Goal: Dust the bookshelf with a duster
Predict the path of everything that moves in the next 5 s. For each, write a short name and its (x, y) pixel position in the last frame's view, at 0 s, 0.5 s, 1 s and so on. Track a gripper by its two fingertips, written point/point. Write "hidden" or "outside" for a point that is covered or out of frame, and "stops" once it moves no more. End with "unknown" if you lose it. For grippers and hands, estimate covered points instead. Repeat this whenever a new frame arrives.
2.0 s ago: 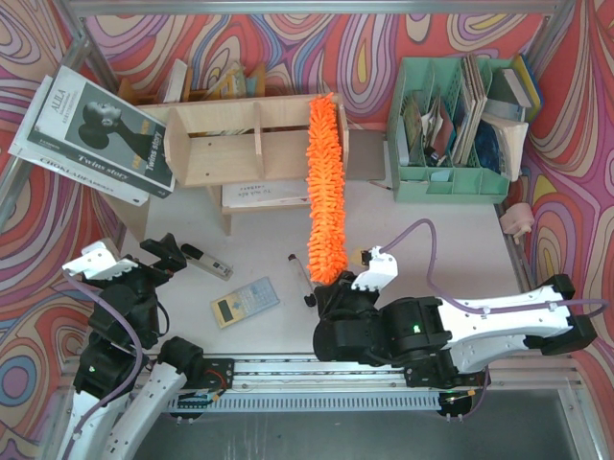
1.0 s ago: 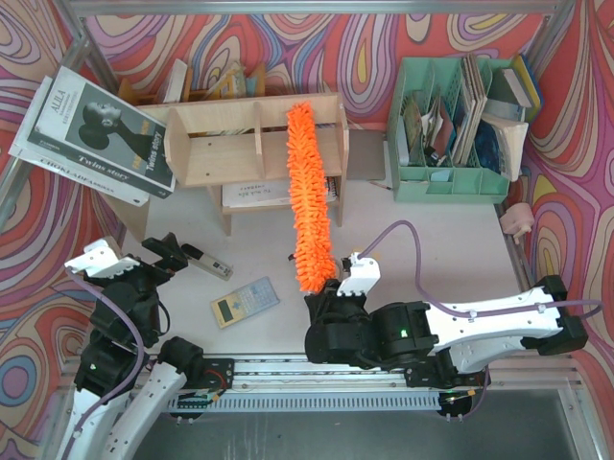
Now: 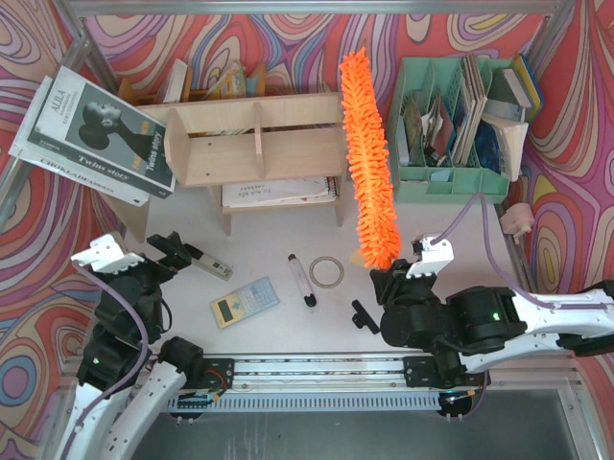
orange fluffy duster: (371, 176) (384, 184) (372, 165) (363, 183) (362, 221) (362, 196) (361, 222) (368, 170) (360, 221) (363, 187) (360, 227)
robot's left gripper: (137, 250)/(173, 232) (140, 248)/(176, 231) (140, 248)/(176, 231) (140, 248)/(176, 231) (147, 246)/(183, 230) (150, 249)/(186, 233) stops
robot's right gripper: (374, 272)/(383, 271) (382, 274)/(391, 273) (368, 247)/(378, 247) (363, 258)/(372, 258) (365, 287)/(374, 287) (365, 250)/(373, 250) (364, 287)/(373, 287) (364, 249)/(372, 250) (363, 286)/(371, 287) (362, 262)/(370, 263) (359, 292)/(367, 293)

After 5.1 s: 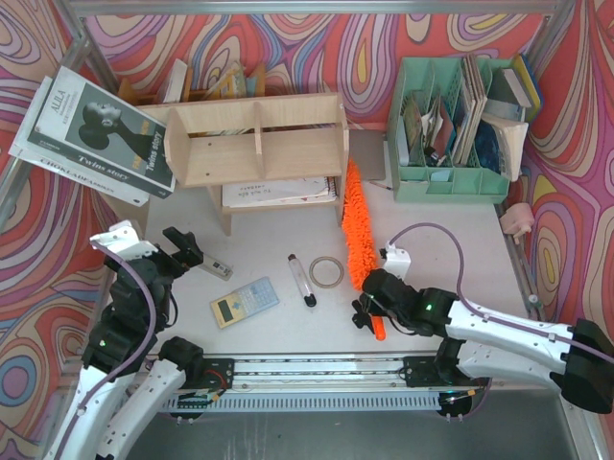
orange fluffy duster: (359, 238) (358, 216) (357, 239) (358, 234) (356, 215) (360, 167) (320, 153) (269, 151) (254, 160) (261, 258) (286, 277)
robot's right gripper: (362, 298)/(370, 298) (359, 283)/(366, 283) (359, 311)/(367, 312) (355, 299)/(363, 300) (357, 285)/(364, 285) (364, 251)/(371, 251) (356, 247)/(363, 245) (320, 256)/(328, 252) (291, 279)/(300, 274) (295, 351)/(305, 347) (317, 363)/(326, 358)

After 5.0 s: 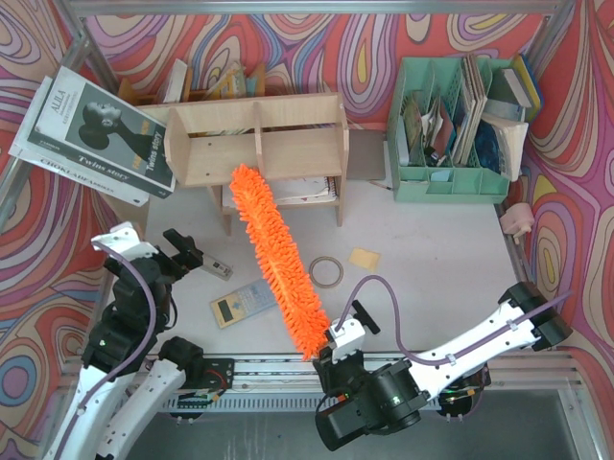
orange fluffy duster: (286, 275) (282, 298) (306, 287) (313, 273) (298, 274) (275, 279) (275, 265) (297, 253) (306, 251) (315, 249) (305, 251)
robot's left gripper: (153, 253)/(188, 237) (148, 262)/(183, 246) (145, 266)/(182, 252) (144, 266)/(181, 252) (144, 266)/(181, 252) (145, 266)/(182, 252) (147, 265)/(184, 251) (148, 265)/(186, 251) stops
robot's right gripper: (317, 361)/(325, 357) (313, 385)/(321, 379) (328, 364)/(337, 361) (346, 344)/(355, 341) (315, 358)/(324, 355) (312, 353)/(321, 348) (293, 347)/(302, 343) (304, 337)/(313, 333) (323, 328)/(332, 327) (302, 336)/(310, 333) (320, 328)/(329, 327)

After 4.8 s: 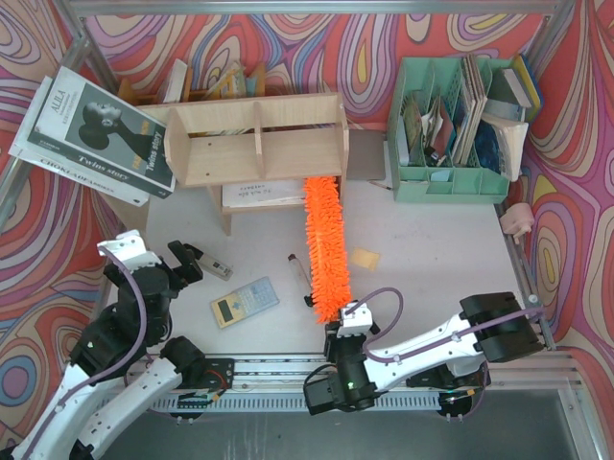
orange fluffy duster: (327, 247) (274, 255) (288, 253) (284, 254) (277, 255) (314, 250) (334, 249) (318, 250) (303, 250) (292, 248) (280, 242)
robot's right gripper: (329, 326)/(338, 325) (299, 338)/(307, 333) (301, 333)/(309, 330) (314, 330)/(322, 327) (291, 337)/(299, 332) (330, 324)/(339, 324) (340, 325)/(349, 324) (322, 329)/(331, 329) (305, 332)/(314, 330) (290, 332)/(299, 330) (309, 318)/(318, 317)

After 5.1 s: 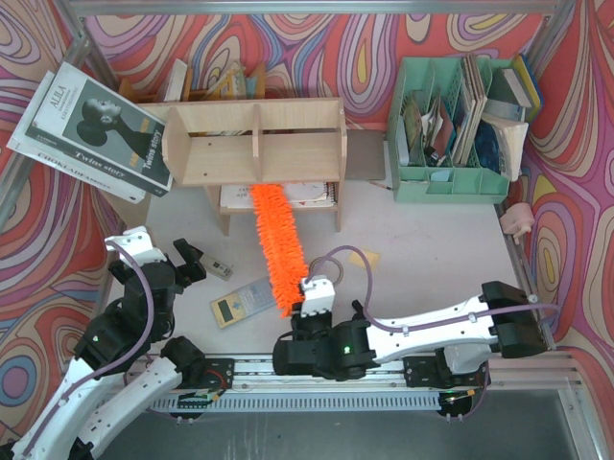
orange fluffy duster: (277, 240) (279, 237) (250, 245) (248, 249) (249, 248) (254, 242) (268, 241) (285, 243) (300, 240) (300, 239) (275, 246)
robot's right gripper: (294, 321)/(303, 319) (293, 317)/(302, 315) (273, 326)/(282, 323) (274, 329)/(283, 325) (276, 328)/(285, 325) (283, 322)/(292, 319) (297, 326)/(306, 324) (302, 318)/(311, 316) (328, 302)/(337, 301) (308, 316)/(317, 314) (285, 331)/(294, 327)

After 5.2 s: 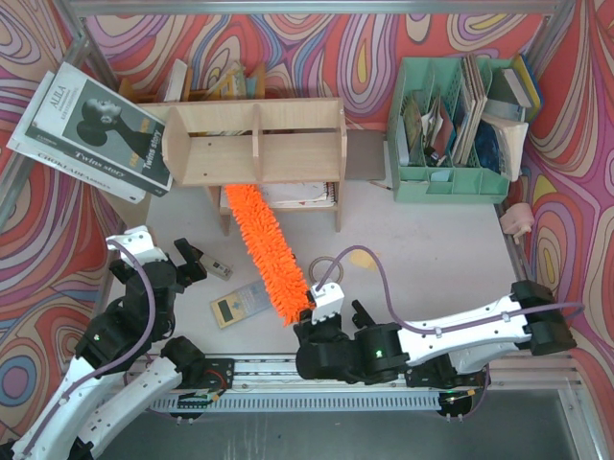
orange fluffy duster: (266, 248) (257, 252) (266, 282) (271, 289) (264, 268) (256, 267) (268, 288) (267, 294) (264, 292) (283, 296) (319, 273)
robot's right gripper: (296, 326)/(305, 323) (286, 329)/(294, 325) (303, 358)/(312, 353) (316, 366)/(324, 359) (312, 346)/(320, 339) (309, 341)/(317, 334) (321, 354)/(328, 348) (307, 351)/(315, 344) (313, 350)/(321, 344) (322, 356)/(329, 350) (343, 340)/(351, 337)

